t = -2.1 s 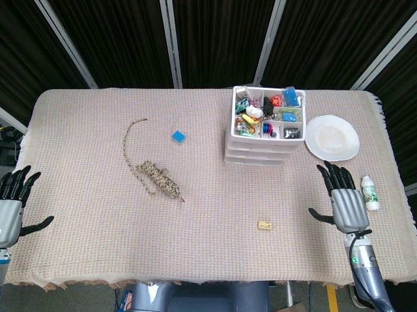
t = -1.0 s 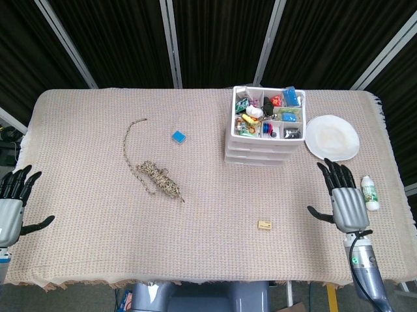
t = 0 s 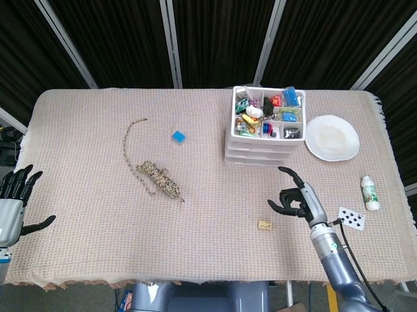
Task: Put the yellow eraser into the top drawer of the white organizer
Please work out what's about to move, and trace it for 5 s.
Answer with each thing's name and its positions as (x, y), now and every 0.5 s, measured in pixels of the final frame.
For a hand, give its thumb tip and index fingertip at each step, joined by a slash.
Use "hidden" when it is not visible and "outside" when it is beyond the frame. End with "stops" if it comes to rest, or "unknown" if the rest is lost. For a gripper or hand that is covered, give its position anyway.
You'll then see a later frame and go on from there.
clear plastic drawer: (265, 128) (265, 128) (265, 128) (265, 128) (265, 128) (264, 126) (263, 128) (262, 132) (262, 135) stops
right hand: (268, 200)/(278, 168) (251, 192)/(261, 165) (245, 182)/(256, 161) (245, 170)/(256, 152) (245, 163)/(255, 147) (243, 158)/(252, 145) (242, 158)/(250, 147) (241, 164)/(248, 152) (240, 171)/(245, 159) (242, 178)/(248, 160) (247, 185)/(254, 159)

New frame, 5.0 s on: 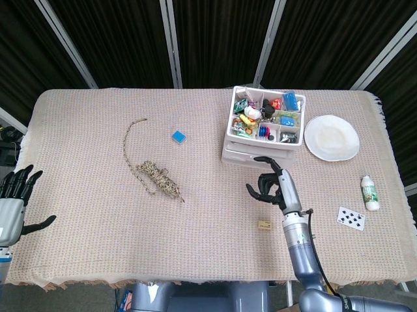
clear plastic drawer: (262, 136) (262, 136) (262, 136) (262, 136) (261, 140) (260, 146) (259, 153) (259, 156) stops
right hand: (247, 185)/(254, 159) (263, 185)/(269, 159) (264, 178)/(270, 153) (264, 176)/(271, 152) (264, 176)/(270, 159) (262, 182)/(267, 167) (262, 189)/(267, 173) (260, 194)/(269, 166) (266, 203)/(274, 165) (276, 220)/(280, 187) (267, 230)/(267, 204)

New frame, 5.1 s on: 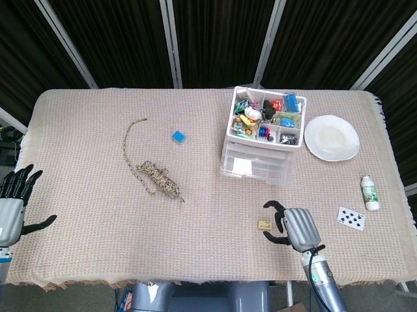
yellow eraser: (265, 225) (265, 225) (265, 225) (265, 225) (264, 225) (265, 222) (277, 210) (294, 196) (292, 181) (286, 166) (271, 167)
right hand: (264, 232)/(264, 207) (261, 230)/(261, 208) (262, 232)/(263, 216) (263, 231)/(265, 217) (264, 229)/(266, 218) (266, 227)/(268, 217) (276, 215)/(281, 206) (293, 201)/(298, 192) (291, 187)/(297, 177) (285, 172)/(290, 161) (271, 172)/(277, 160)

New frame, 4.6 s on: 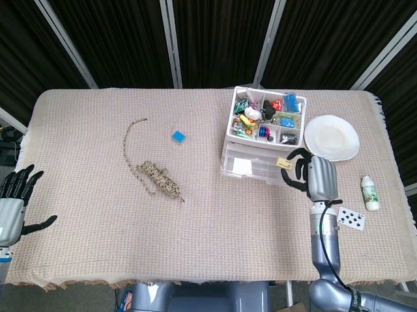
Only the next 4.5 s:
yellow eraser: (284, 163) (268, 168) (264, 171) (261, 172) (261, 172) (261, 172) (262, 169) (264, 160) hidden hidden
clear plastic drawer: (259, 157) (259, 157) (259, 157) (259, 157) (259, 157) (259, 157) (260, 154) (261, 145) (263, 135) (264, 131)
right hand: (283, 169)/(288, 159) (268, 172)/(274, 161) (264, 178)/(269, 162) (263, 192)/(262, 168) (264, 212)/(252, 182) (261, 216)/(246, 191) (264, 211)/(249, 185) (267, 201)/(253, 175) (269, 190)/(258, 163) (271, 185)/(260, 159)

